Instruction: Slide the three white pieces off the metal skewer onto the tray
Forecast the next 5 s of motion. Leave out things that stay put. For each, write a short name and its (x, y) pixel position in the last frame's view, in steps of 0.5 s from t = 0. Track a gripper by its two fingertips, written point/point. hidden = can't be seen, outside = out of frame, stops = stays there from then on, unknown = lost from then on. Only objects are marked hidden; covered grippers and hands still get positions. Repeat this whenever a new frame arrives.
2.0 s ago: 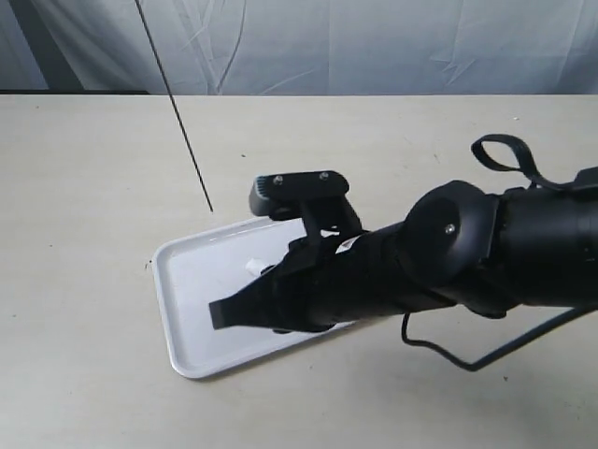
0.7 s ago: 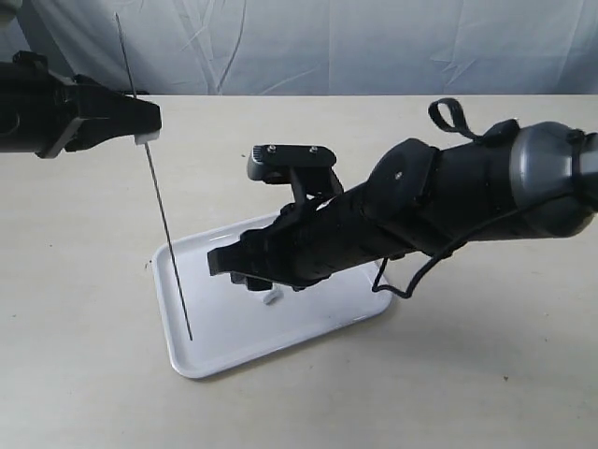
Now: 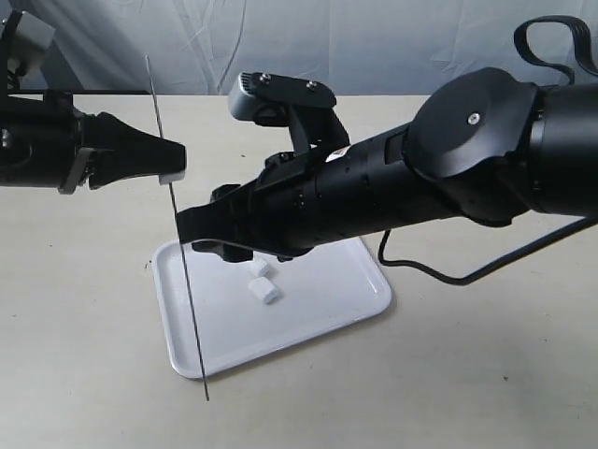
metal skewer: (178, 228) (210, 232) (196, 227) (192, 220) (200, 223) (200, 224) (203, 220) (205, 213) (208, 213) (213, 204) (222, 196)
squashed white marshmallow: (170, 168) (201, 166) (189, 158) (185, 153) (188, 153) (188, 153) (189, 149) (191, 142) (193, 144) (197, 137) (202, 134)
robot's left gripper: (187, 162)/(190, 160) (222, 159)/(225, 158) (204, 150)/(207, 148) (206, 147)/(208, 145) (208, 147)/(210, 145) (207, 147)/(209, 144) (204, 146)/(206, 143) (206, 126)/(209, 124) (207, 129)/(209, 127) (207, 118)/(210, 117) (211, 112)/(214, 111)
robot's right gripper: (192, 239)/(238, 232) (165, 243)/(213, 235) (183, 256)/(195, 253) (188, 250)/(192, 249) (188, 242)/(190, 241) (187, 244)/(189, 244) (193, 250)/(194, 250) (193, 243)/(194, 243) (203, 251)/(204, 251) (212, 256)/(214, 255) (232, 265)/(235, 264)

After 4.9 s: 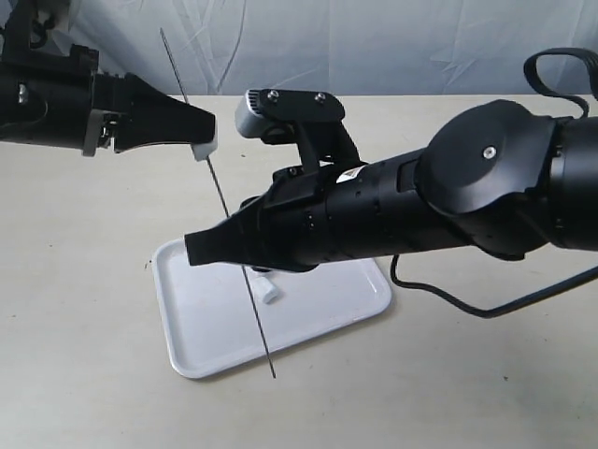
metal skewer: (222, 203) (219, 166) (213, 126) (200, 128) hidden (166, 0) (165, 81) (194, 170) (216, 228) (223, 240) (225, 242)
squashed white marshmallow: (202, 140) (204, 110) (197, 65) (176, 64) hidden hidden (132, 25) (160, 106) (183, 156) (190, 163) (192, 164)
robot's left gripper: (210, 118)/(212, 117) (212, 85)/(214, 83) (207, 38)/(210, 36) (174, 37)/(176, 35) outside outside (144, 31)/(146, 29) (164, 124)/(166, 123) (202, 149)/(203, 147) stops
robot's right gripper: (228, 266)/(231, 265) (230, 268)/(233, 267) (233, 284)/(236, 283) (242, 298)/(245, 297) (239, 358)/(240, 357) (257, 431)/(257, 431) (240, 361)/(240, 361) (202, 307)/(259, 281) (208, 286)/(262, 263) (217, 286)/(252, 271) (222, 262)/(225, 260)

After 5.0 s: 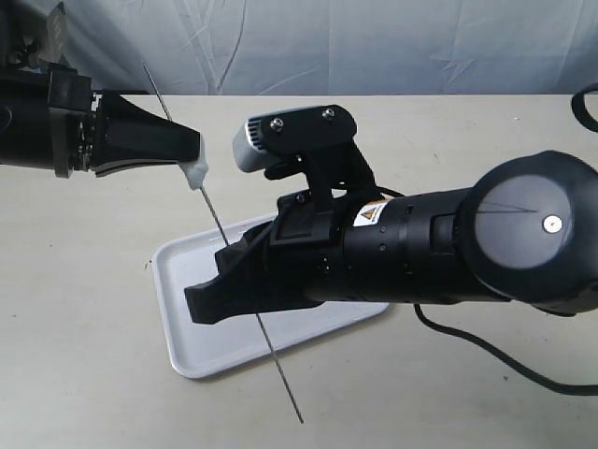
metal skewer: (225, 242) (225, 246) (229, 256) (231, 247) (231, 243) (232, 240) (228, 221) (216, 209) (221, 200) (218, 144) (213, 22)
squashed white marshmallow: (192, 164) (192, 166) (202, 166) (209, 155) (212, 153) (216, 152) (215, 136) (199, 131) (201, 125) (200, 102) hidden
robot's left gripper: (205, 152)/(206, 151) (205, 153)/(206, 151) (193, 143)/(203, 130) (214, 175)/(224, 163) (219, 166)/(225, 160) (221, 161)/(223, 160) (225, 143)/(226, 142) (198, 122)/(199, 121) (197, 105)/(198, 104) (194, 52)/(194, 51) outside
robot's right gripper: (222, 262)/(225, 260) (221, 265)/(223, 264) (219, 271)/(221, 271) (220, 261)/(222, 260) (219, 261)/(221, 261) (219, 261)/(221, 260) (218, 261)/(220, 261) (212, 260)/(214, 259) (227, 262)/(230, 261) (229, 297)/(231, 296) (243, 413)/(243, 413)

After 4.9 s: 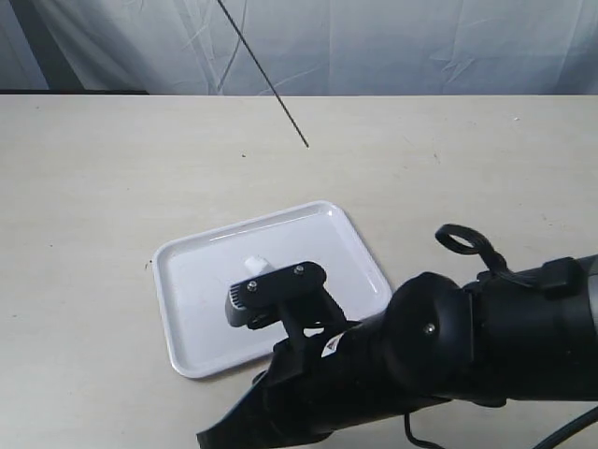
metal skewer: (219, 0) (190, 112) (190, 208) (204, 227) (218, 245) (224, 258) (221, 266) (220, 250) (221, 227) (221, 205) (220, 156)
squashed white marshmallow: hidden (171, 85) (185, 128) (203, 140) (221, 151) (228, 162) (226, 180) (224, 167) (223, 137) (222, 112) (218, 61)
robot's left gripper: outside (167, 40)/(168, 39) (185, 142)/(186, 141) (231, 158)/(232, 157) (232, 158)/(233, 157) (232, 159)/(233, 158) (231, 170)/(232, 169) (226, 160)/(226, 160) (225, 122)/(225, 121) (223, 92)/(223, 91) (219, 35)/(220, 34)
robot's right gripper: (244, 411)/(244, 411) (237, 394)/(237, 394) (200, 315)/(253, 295) (174, 276)/(232, 261) (204, 264)/(210, 262) (207, 260)/(209, 260) (204, 285)/(206, 284) (207, 294)/(209, 294) (209, 289)/(211, 288) (212, 305)/(214, 305) (212, 315)/(214, 314)

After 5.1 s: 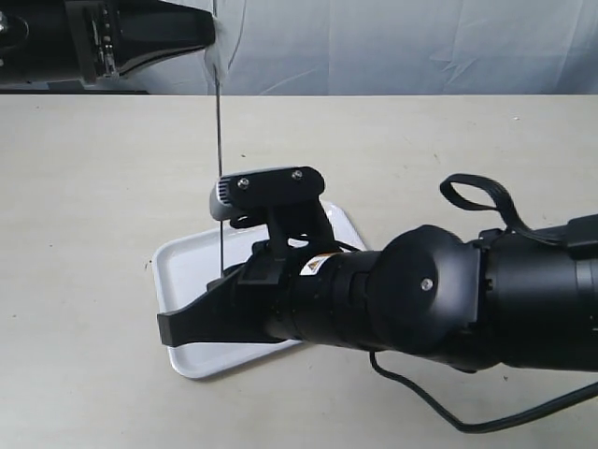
metal skewer: (220, 145) (213, 260) (262, 208) (310, 157) (335, 146) (312, 158) (303, 209) (308, 237) (318, 251) (313, 280) (310, 278)
squashed white marshmallow: (217, 50) (199, 39) (206, 155) (214, 272) (219, 294) stops
robot's left gripper: (219, 24)/(219, 23) (202, 28)/(202, 27) (194, 160)/(195, 160) (220, 275)/(221, 275) (210, 294)/(237, 291) (192, 178)/(222, 175) (20, 41)/(56, 33) outside outside/(2, 11) outside/(8, 15) outside
robot's right gripper: (212, 315)/(214, 314) (213, 397)/(214, 396) (202, 373)/(203, 372) (282, 272)/(284, 272) (321, 277)/(323, 277) (317, 261)/(319, 261) (316, 299)/(318, 298) (334, 325)/(336, 325) (344, 336)/(345, 335) (333, 341)/(344, 337) (334, 293)/(350, 287)

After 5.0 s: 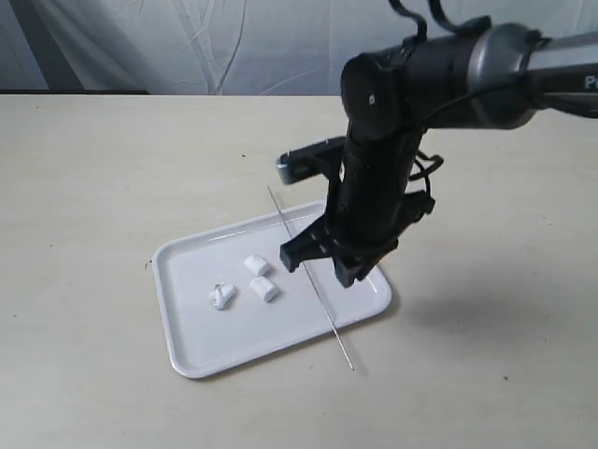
robot's left gripper: outside (29, 224)/(29, 225) (61, 248)/(61, 249) outside outside outside outside outside outside stops
robot's right gripper: (334, 293)/(350, 287) (425, 212)/(425, 212) (442, 265)/(442, 265) (459, 242)/(459, 242) (461, 239)/(462, 239) outside outside outside outside outside outside

